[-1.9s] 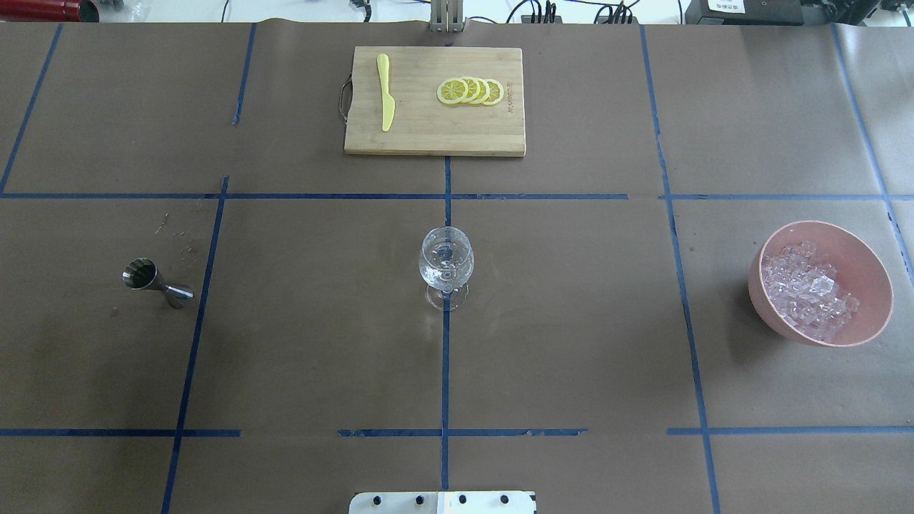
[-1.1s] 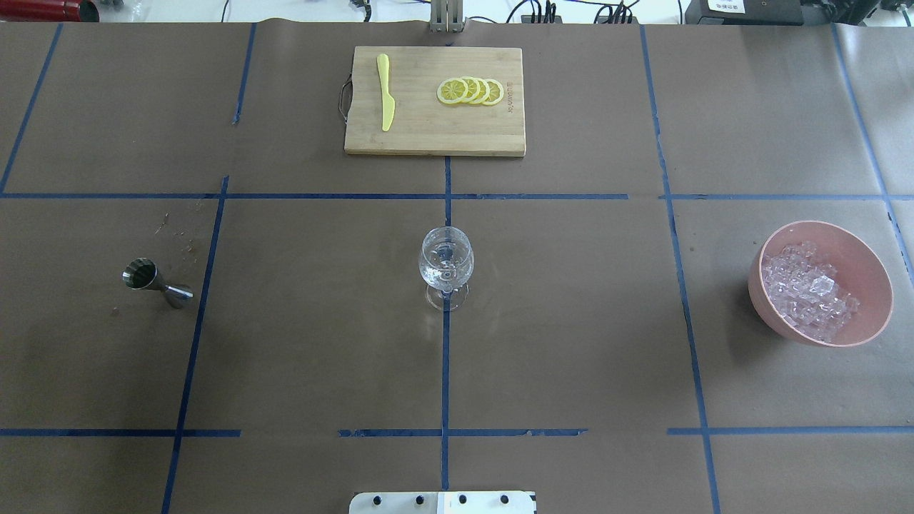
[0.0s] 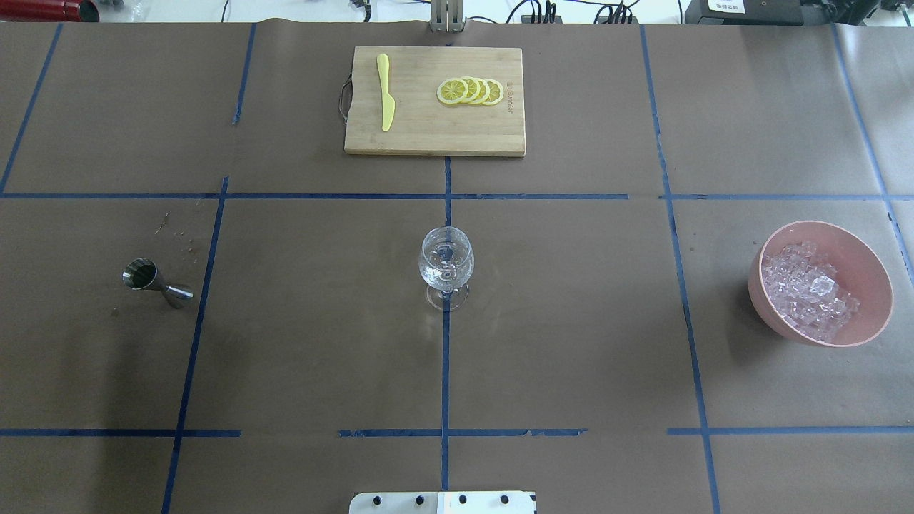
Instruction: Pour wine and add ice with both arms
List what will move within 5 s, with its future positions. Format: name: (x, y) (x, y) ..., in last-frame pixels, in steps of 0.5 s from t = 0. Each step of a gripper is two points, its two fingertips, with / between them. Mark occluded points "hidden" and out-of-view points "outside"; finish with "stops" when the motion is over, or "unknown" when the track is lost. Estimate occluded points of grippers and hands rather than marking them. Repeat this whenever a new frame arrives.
robot's left gripper: outside outside outside outside/(23, 311) (17, 318)/(71, 327) (80, 325)/(137, 336) (111, 326)/(167, 336) (117, 320)/(173, 328) (120, 300)/(176, 306) (136, 291)/(190, 297) (134, 286)/(186, 291)

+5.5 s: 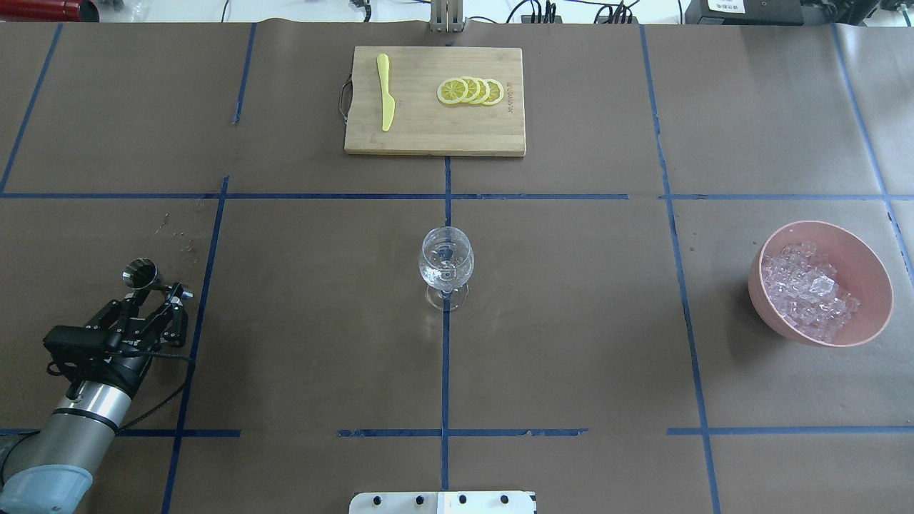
steel jigger: (156, 283) (154, 283) (154, 283) (153, 281) (162, 273) (189, 253) (241, 242) (308, 249) (374, 256) (395, 260) (408, 249)
robot's left gripper: (149, 283)/(181, 286) (156, 282)/(177, 284) (156, 280)/(179, 282) (156, 275)/(175, 277) (160, 274)/(173, 275) (193, 249)/(206, 250) (249, 222)/(263, 226) (304, 215)/(318, 222) (372, 242)/(385, 251) (393, 248)/(404, 259) (404, 235)/(413, 247)

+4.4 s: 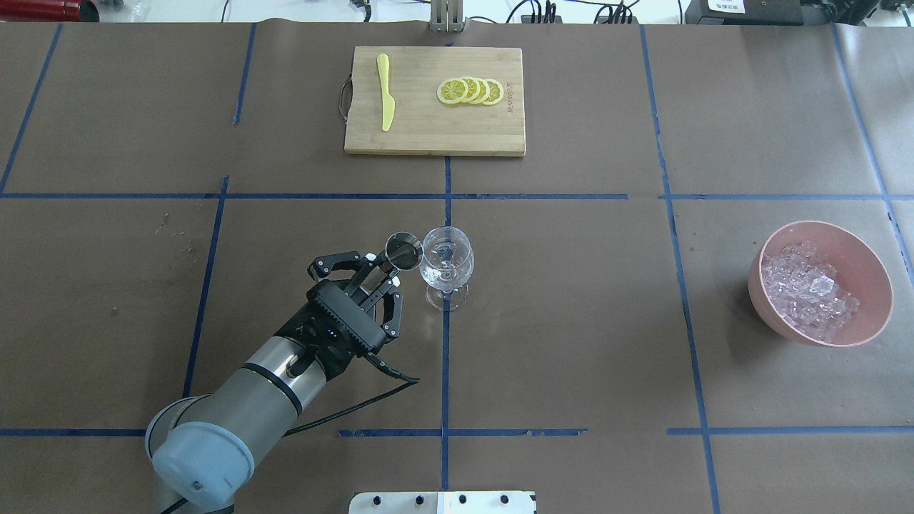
steel jigger: (393, 261) (407, 251) (408, 242) (406, 233) (406, 226) (404, 225) (403, 224) (404, 223) (404, 223) (399, 218) (368, 219)
robot's left gripper: (392, 249)/(403, 260) (402, 239)/(412, 251) (403, 220)/(412, 232) (394, 211)/(400, 224) (395, 211)/(400, 225) (394, 208)/(397, 222) (398, 208)/(399, 222) (399, 207)/(399, 221) (402, 205)/(401, 219) (400, 201)/(399, 215) (364, 196)/(364, 210)

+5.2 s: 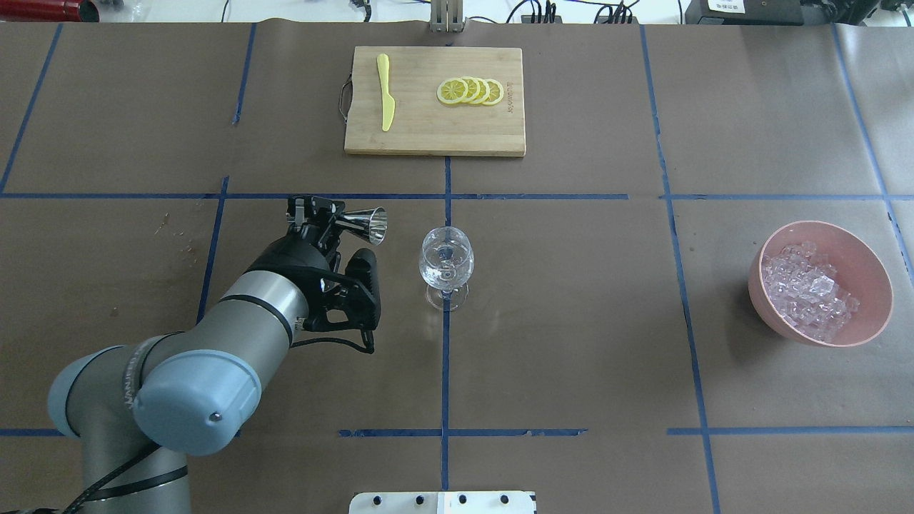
steel jigger: (344, 221) (231, 251) (151, 266) (123, 268) (116, 269) (104, 263) (111, 263) (124, 265) (136, 266) (143, 270) (141, 279)
robot's left gripper: (336, 204)/(338, 218) (234, 234)/(241, 246) (146, 246)/(156, 257) (119, 255)/(131, 264) (125, 269)/(137, 275) (115, 261)/(128, 265) (118, 256)/(131, 259) (134, 260)/(145, 262) (147, 262)/(158, 264) (152, 266)/(164, 268) (150, 266)/(166, 270)

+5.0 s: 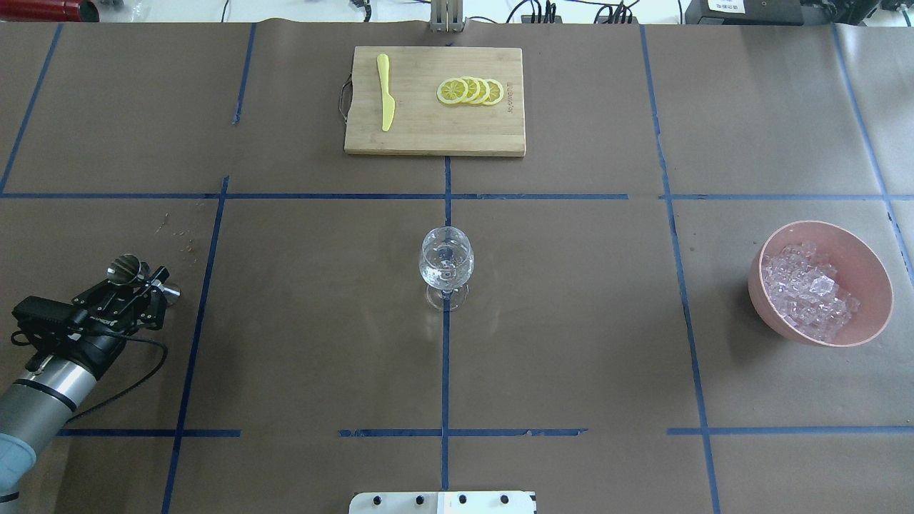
clear ice cube: (821, 286) (821, 286) (821, 286) (821, 286) (821, 286) (821, 286) (821, 286) (821, 286) (822, 288) (778, 285) (675, 273)
robot's left gripper: (151, 266)/(166, 269) (147, 266)/(170, 271) (125, 274)/(164, 288) (99, 311)/(136, 332) (50, 334)/(85, 364) outside/(19, 333) outside/(4, 311) stops
robot's right gripper: outside outside outside (888, 163)/outside (829, 199)/(882, 204) (805, 248)/(860, 254) (803, 272)/(861, 288) (801, 282)/(856, 297) (808, 286)/(841, 295) (814, 283)/(828, 287) (756, 244)/(770, 249)

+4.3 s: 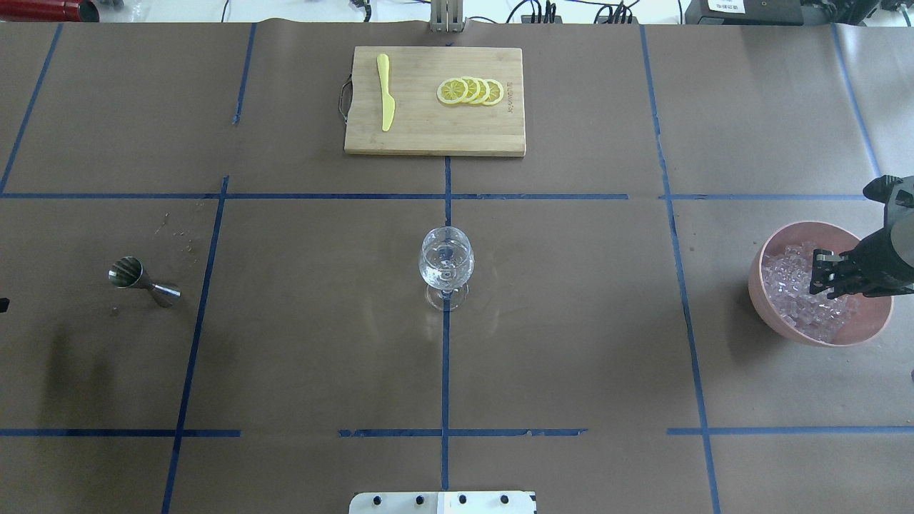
clear ice cube: (823, 290) (720, 278) (618, 266) (512, 266) (444, 271) (446, 266) stops
robot's left gripper: outside/(5, 305) outside/(4, 305) outside outside outside outside outside outside outside outside outside
robot's right gripper: (817, 289)/(830, 293) (798, 265)/(811, 269) (670, 236)/(682, 243) (504, 255)/(518, 263) (440, 261)/(454, 269) (438, 244)/(452, 252) (428, 233)/(461, 252) (503, 206)/(563, 239) (668, 185)/(732, 202) (847, 159)/(913, 160) outside

